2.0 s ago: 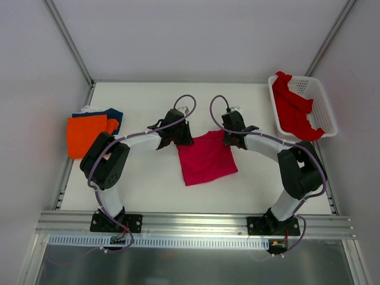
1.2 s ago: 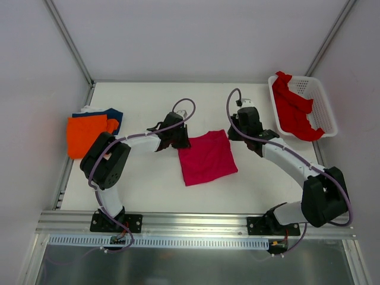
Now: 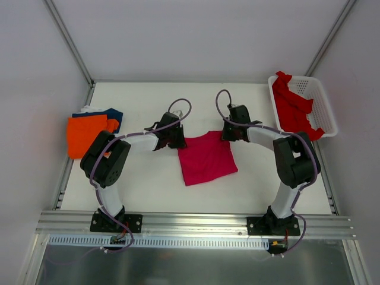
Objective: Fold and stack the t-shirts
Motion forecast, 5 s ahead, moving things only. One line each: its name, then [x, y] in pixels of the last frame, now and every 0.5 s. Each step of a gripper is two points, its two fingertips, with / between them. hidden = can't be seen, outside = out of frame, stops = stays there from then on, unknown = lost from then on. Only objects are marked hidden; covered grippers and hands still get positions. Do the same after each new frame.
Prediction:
robot's left gripper: [186, 145]/[186, 145] [182, 144]/[182, 144] [179, 127]/[187, 127] [174, 123]/[191, 122] [175, 159]/[187, 157] [176, 165]/[188, 161] [183, 160]/[193, 156] [188, 160]/[198, 157] [192, 162]/[203, 159] [195, 163]/[206, 160] [198, 163]/[209, 159]
robot's right gripper: [222, 138]/[222, 138] [225, 136]/[225, 136] [224, 133]/[233, 134] [234, 125]/[252, 127] [224, 154]/[236, 159] [229, 158]/[242, 164] [227, 151]/[237, 157] [220, 148]/[229, 153] [210, 149]/[219, 153] [203, 151]/[212, 154] [201, 153]/[211, 156]

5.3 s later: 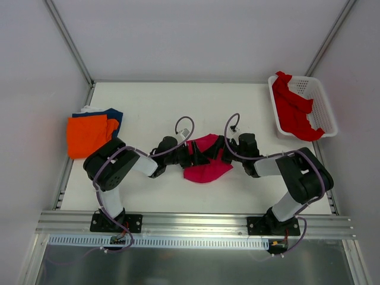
magenta folded t-shirt: [207, 159] [208, 160] [198, 160] [179, 160] [159, 150] [143, 143] [130, 140] [123, 131] [122, 122] [116, 120] [107, 113]
robot's left gripper: [200, 164]/[210, 161] [206, 164]/[207, 163] [188, 162]/[190, 162] [172, 165]/[173, 165] [147, 150]/[148, 150] [136, 143]/[138, 143] [124, 136]/[125, 136] [118, 129]/[120, 129] [117, 111]/[118, 111] [113, 116]/[114, 115] [102, 120]/[103, 120]
robot's right gripper: [202, 154]/[212, 157] [208, 165]/[220, 167] [224, 167]/[241, 169] [227, 167]/[245, 170] [227, 168]/[244, 171] [225, 168]/[242, 171] [222, 168]/[238, 170] [222, 170]/[238, 171] stops

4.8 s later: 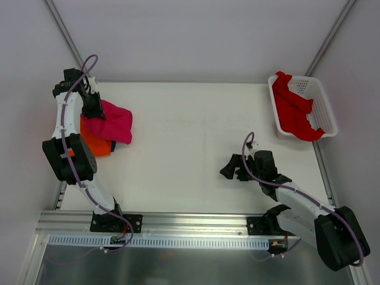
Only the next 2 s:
magenta folded t-shirt: [109, 122] [103, 103] [99, 118] [94, 128] [91, 132]
robot's left gripper: [103, 119]/[105, 118] [97, 98]/[99, 98] [92, 119]/[93, 118] [78, 134]/[81, 133] [60, 130]/[81, 121]

